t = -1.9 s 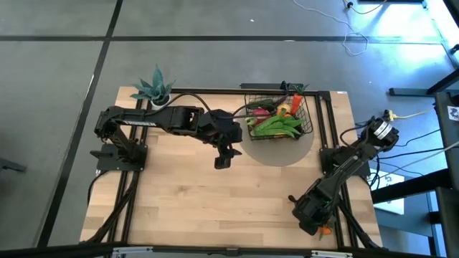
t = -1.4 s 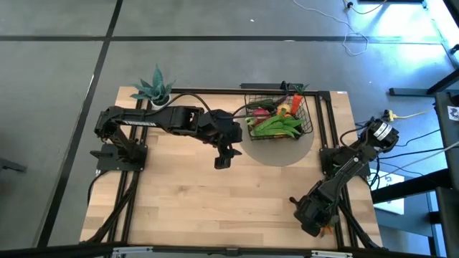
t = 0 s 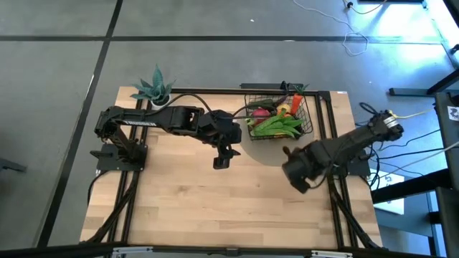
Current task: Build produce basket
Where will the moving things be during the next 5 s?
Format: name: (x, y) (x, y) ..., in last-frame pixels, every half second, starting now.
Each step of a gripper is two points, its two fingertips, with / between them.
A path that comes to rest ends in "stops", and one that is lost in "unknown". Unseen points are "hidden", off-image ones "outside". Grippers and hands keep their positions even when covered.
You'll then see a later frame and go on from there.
small orange tomato: hidden (306, 131) (301, 114) hidden hidden (276, 112) stops
robot's left gripper: (242, 141)/(241, 154) (242, 141)/(241, 153) (242, 137)/(242, 149) (242, 133)/(242, 145) (238, 116)/(242, 127) (238, 116)/(241, 127) (238, 116)/(241, 127) (229, 112)/(233, 121) (222, 116)/(222, 116) (194, 107)/(194, 107) (169, 113)/(169, 113)
robot's right gripper: (311, 176)/(311, 176) (309, 146)/(309, 146) (306, 116)/(306, 116) (293, 116)/(293, 116) (292, 119)/(292, 119) (296, 124)/(298, 120) (299, 113)/(302, 109) (314, 108)/(314, 108) (330, 113)/(330, 113) (348, 125)/(348, 125) (347, 132)/(347, 132)

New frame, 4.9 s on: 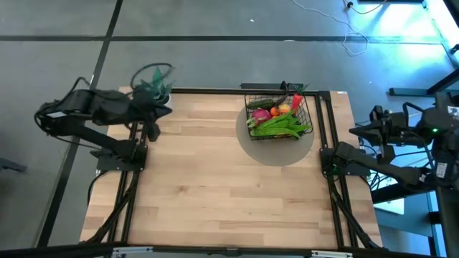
robot's left gripper: (175, 111)/(175, 111) (157, 119)/(157, 119) (146, 123)/(146, 123) (159, 131)/(159, 132) (168, 139)/(168, 139) (171, 145)/(171, 145) (178, 151)/(178, 151) (181, 154)/(181, 154) stops
robot's right gripper: (348, 130)/(348, 130) (340, 134)/(340, 134) (327, 133)/(327, 133) (311, 134)/(311, 134) (301, 141)/(301, 141) (300, 153)/(300, 153) (301, 165)/(301, 165) (291, 154)/(291, 154) stops

